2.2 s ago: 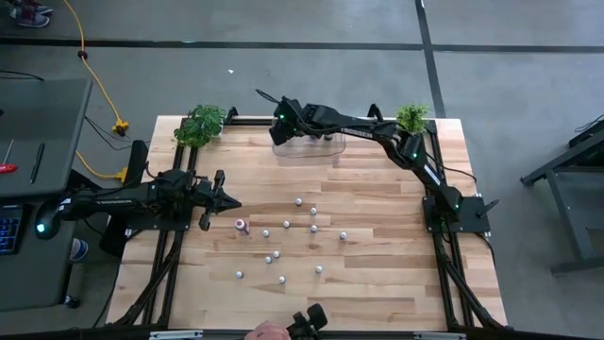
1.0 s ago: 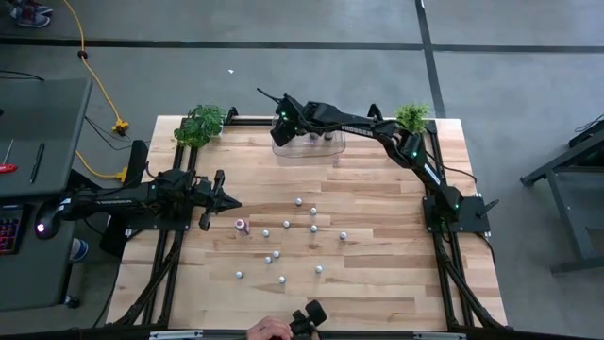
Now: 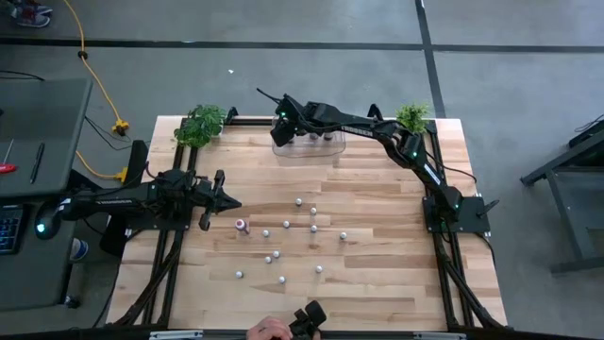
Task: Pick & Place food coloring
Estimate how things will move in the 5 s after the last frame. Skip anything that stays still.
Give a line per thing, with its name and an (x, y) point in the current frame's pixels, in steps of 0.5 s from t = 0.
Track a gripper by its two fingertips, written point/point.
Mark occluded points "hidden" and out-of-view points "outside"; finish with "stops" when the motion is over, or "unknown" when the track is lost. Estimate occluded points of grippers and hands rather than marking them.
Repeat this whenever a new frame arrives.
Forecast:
robot's right gripper: (286, 129)/(295, 125) (284, 123)/(293, 117) (282, 118)/(289, 109) (314, 168)/(314, 154) (335, 207)/(329, 194) (311, 222)/(308, 209) (291, 223)/(290, 210) (268, 222)/(268, 209) (250, 229)/(251, 216) (244, 230)/(244, 217) (244, 229)/(244, 216)

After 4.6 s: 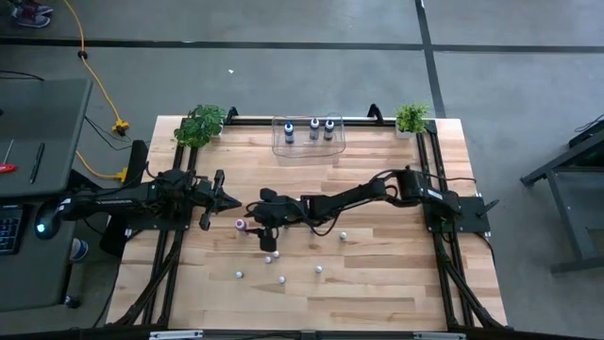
pink food coloring bottle: (243, 227) (243, 227) (243, 227) (243, 227) (243, 227) (243, 227) (245, 227) (250, 224) (253, 216) (259, 202) (268, 180)
robot's right gripper: (244, 230)/(244, 217) (243, 228)/(244, 215) (240, 230)/(241, 217) (238, 230)/(239, 218) (239, 228)/(239, 220) (239, 227)/(240, 220) (241, 228)/(242, 222) (245, 224)/(246, 218) (248, 215)/(249, 209) (255, 198)/(257, 192) (260, 180)/(263, 174)

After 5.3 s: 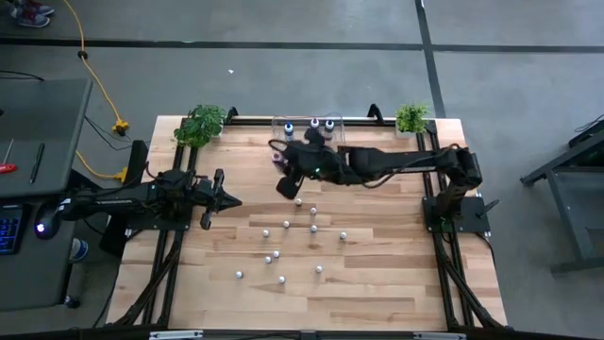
pink food coloring bottle: (279, 161) (297, 139) (311, 131) (307, 130) (303, 131) (305, 131) hidden hidden hidden hidden hidden
robot's right gripper: (276, 160)/(279, 154) (299, 137)/(303, 132) (310, 128)/(315, 124) (304, 128)/(309, 125) (300, 127)/(305, 125) (304, 125)/(310, 124) (304, 128)/(310, 127) (303, 128)/(309, 126) (297, 127)/(302, 125) stops

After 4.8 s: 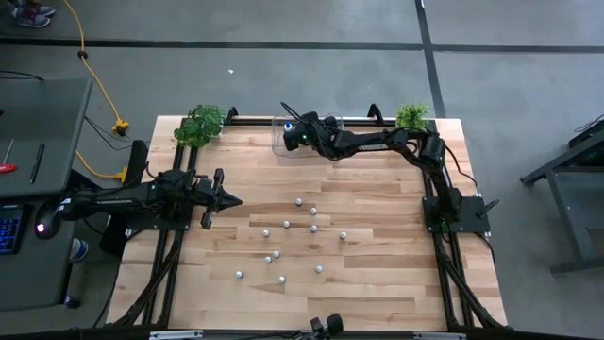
robot's right gripper: (299, 125)/(304, 123) (298, 125)/(307, 123) (295, 130)/(305, 126) (296, 129)/(306, 122) (297, 135)/(305, 127) (304, 170)/(306, 161) (345, 196)/(345, 191) (364, 206)/(364, 206) (378, 208)/(378, 208) (381, 207)/(381, 207) (380, 199)/(380, 199)

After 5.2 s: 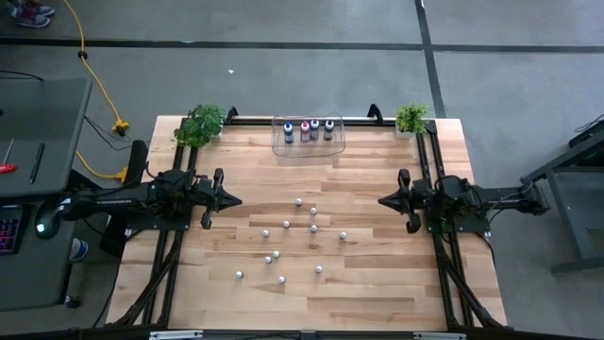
robot's left gripper: (242, 203)/(242, 203) (242, 203)/(242, 203) (242, 203)/(242, 203) (242, 203)/(242, 203) (242, 203)/(242, 203) (242, 203)/(242, 203) (243, 200)/(243, 200) (243, 198)/(243, 198) (242, 189)/(242, 189) (242, 188)/(242, 194) (226, 202)/(226, 208)

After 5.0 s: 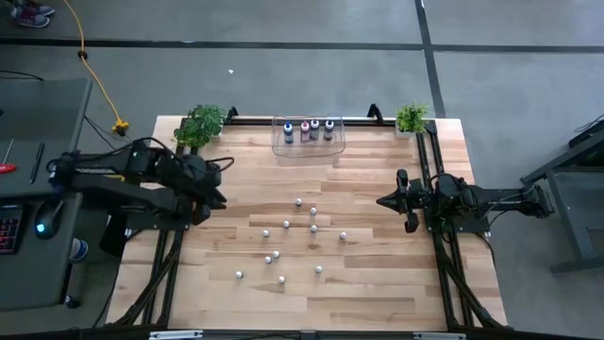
robot's left gripper: (226, 202)/(226, 208) (222, 222)/(224, 228) (246, 226)/(248, 232) (246, 246)/(250, 251) (231, 264)/(236, 268) (235, 274)/(240, 278) (233, 269)/(239, 274) (233, 271)/(244, 278) (233, 271)/(243, 278) (236, 272)/(241, 275) (237, 273)/(240, 275)

